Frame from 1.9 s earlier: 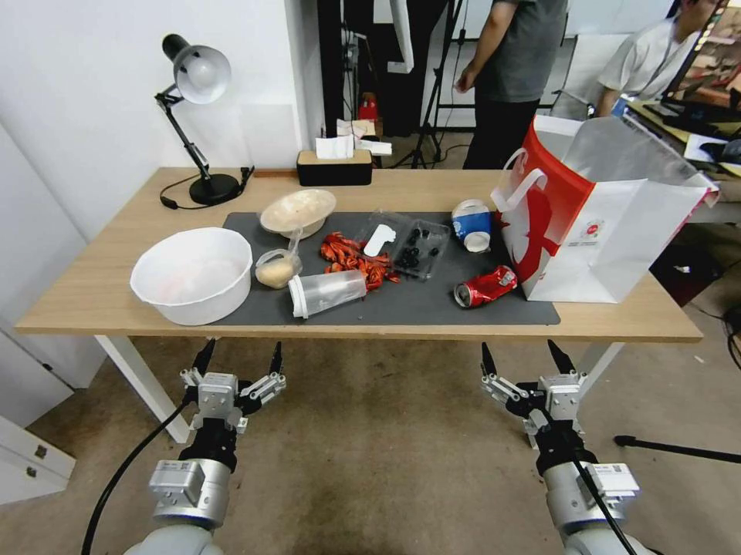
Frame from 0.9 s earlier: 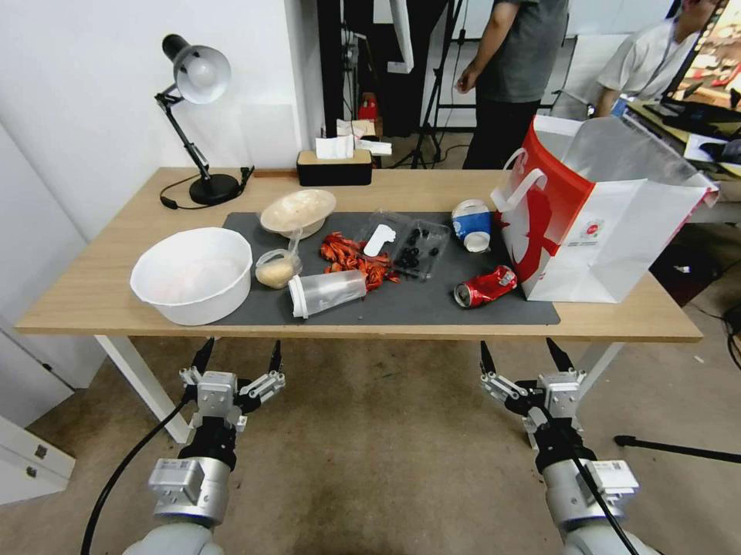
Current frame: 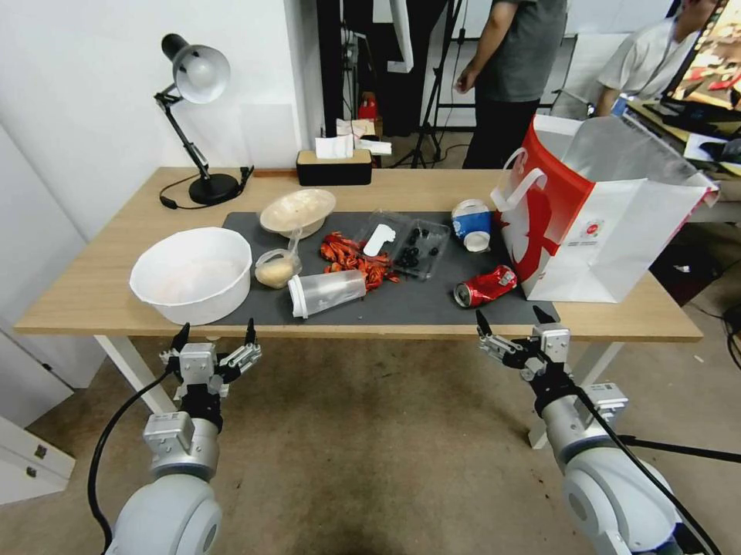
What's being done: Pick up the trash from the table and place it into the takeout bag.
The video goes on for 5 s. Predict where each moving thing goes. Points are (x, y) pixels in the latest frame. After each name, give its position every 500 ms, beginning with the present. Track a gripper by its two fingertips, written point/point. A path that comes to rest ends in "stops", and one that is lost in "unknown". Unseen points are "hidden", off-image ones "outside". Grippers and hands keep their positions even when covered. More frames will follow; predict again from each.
crushed red soda can: (485, 287) (485, 287) (485, 287) (485, 287) (485, 287) (485, 287) (484, 287) (467, 284) (548, 190) (630, 96) (651, 132)
robot's right gripper: (534, 306)/(479, 310) (540, 320)/(498, 293) (511, 312)/(486, 275) (501, 305)/(480, 266) (495, 306)/(475, 266) (490, 301)/(471, 263) (481, 294)/(471, 276) (474, 280)/(473, 278) (485, 207)/(485, 207) (642, 83)/(641, 83) (669, 136)/(662, 134)

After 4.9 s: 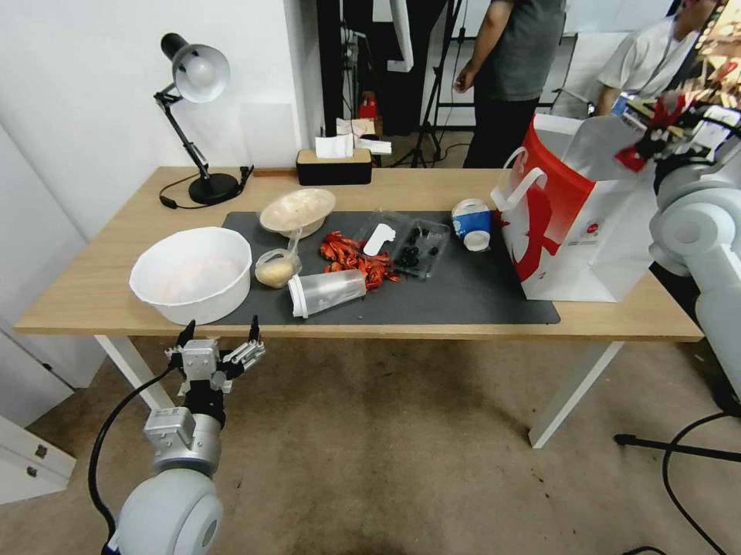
robot's left gripper: (196, 321)/(255, 316) (192, 318)/(253, 313) (188, 316)/(249, 311) (188, 318)/(250, 313) (188, 324)/(249, 319) (186, 328)/(247, 324) stops
robot's right gripper: (665, 126)/(664, 126) (669, 152)/(635, 139) (652, 131)/(600, 109) (572, 182)/(521, 181) (556, 295)/(503, 297) (558, 336)/(505, 333) (552, 336)/(500, 333) (518, 294)/(468, 295) (481, 257)/(434, 254) (489, 231)/(441, 225) (491, 220)/(445, 211)

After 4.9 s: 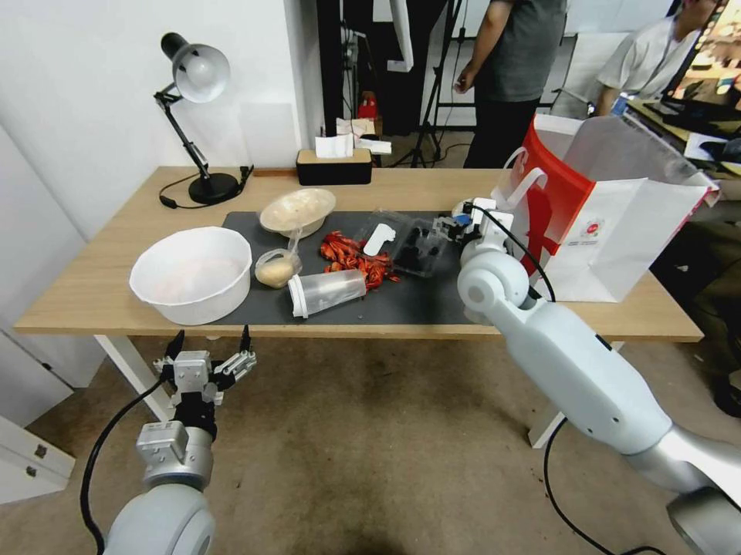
robot's right gripper: (490, 220)/(444, 211) (492, 227)/(448, 215) (493, 232)/(451, 217) (495, 227)/(455, 210) (496, 232)/(458, 214) (496, 233)/(459, 212) (500, 236)/(464, 214) (501, 244)/(465, 223) (497, 246)/(462, 227) (493, 247)/(463, 229) (484, 244)/(470, 236)

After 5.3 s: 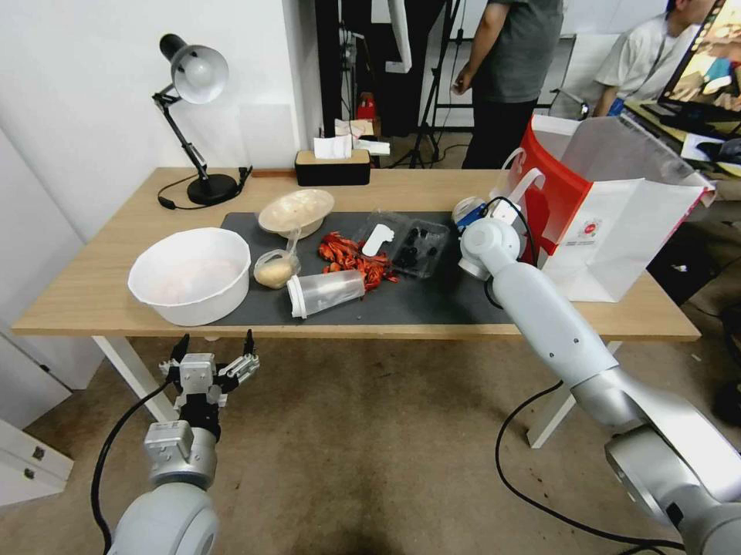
blue and white paper cup: (474, 220) (471, 220) (462, 209) (453, 197) (447, 183) (453, 158) (512, 107) (612, 68) (639, 91) hidden hidden
robot's right gripper: (481, 244)/(468, 237) (479, 243)/(467, 236) (479, 235)/(466, 227) (477, 219)/(464, 211) (446, 214)/(433, 207) (441, 201)/(427, 193) (510, 121)/(496, 111) (643, 103)/(627, 91) (667, 128)/(629, 106) (662, 129)/(607, 101) (622, 95)/(563, 81)

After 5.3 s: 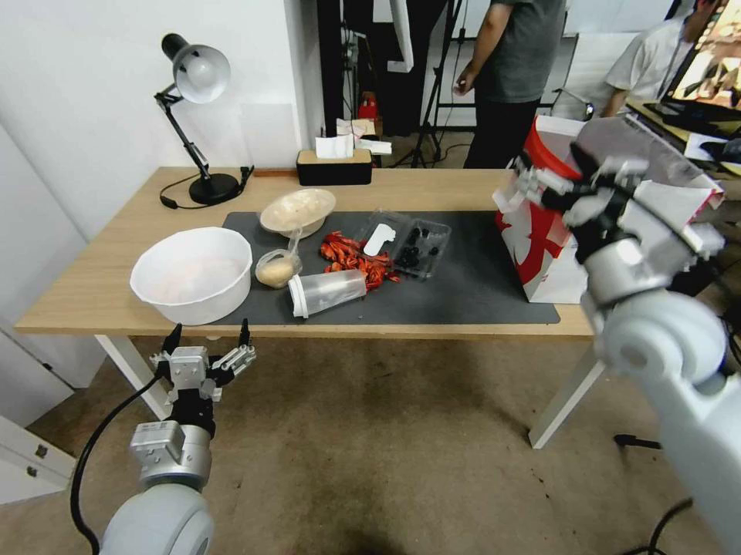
robot's left gripper: (182, 325)/(245, 320) (187, 327)/(249, 322) (187, 327)/(249, 322) (189, 304)/(253, 302) (249, 241)/(304, 281) (266, 271)/(303, 320) (242, 249)/(282, 294) (264, 227)/(305, 270) (303, 241)/(341, 280) (327, 257)/(360, 297) (324, 264)/(353, 304)
robot's right gripper: (572, 150)/(516, 147) (578, 259)/(522, 262) (572, 340)/(520, 341) (563, 351)/(513, 351) (541, 342)/(494, 345) (535, 344)/(489, 348) (537, 345)/(490, 348) (540, 346)/(492, 348) (550, 349)/(501, 350) (555, 351)/(505, 351) (559, 352)/(510, 351)

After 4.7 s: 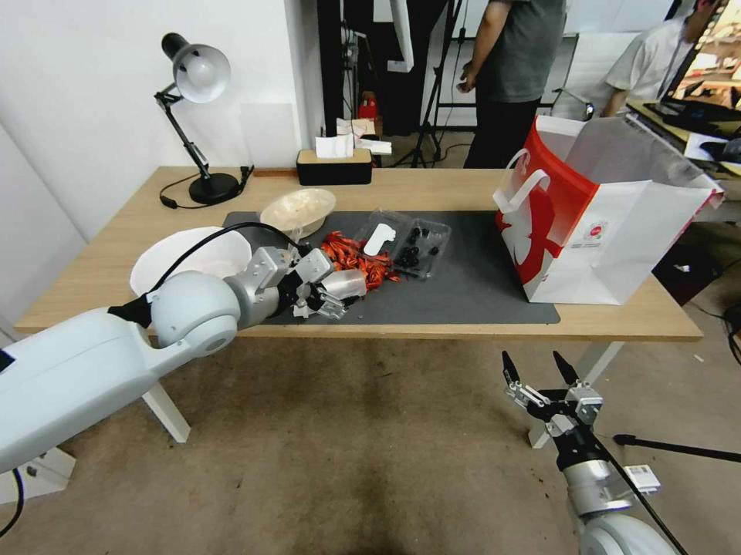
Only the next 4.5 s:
clear plastic cup with white lid: (326, 291) (326, 291) (328, 291) (332, 296) (332, 285) (336, 268) (396, 192) (481, 121) (564, 94) (634, 95)
robot's left gripper: (326, 257)/(357, 297) (322, 266)/(350, 306) (319, 268)/(346, 308) (324, 279)/(344, 310) (328, 279)/(339, 294) (338, 263)/(340, 265) (383, 192)/(384, 193) (489, 115)/(490, 115) (583, 69)/(584, 69) (645, 111)/(645, 112)

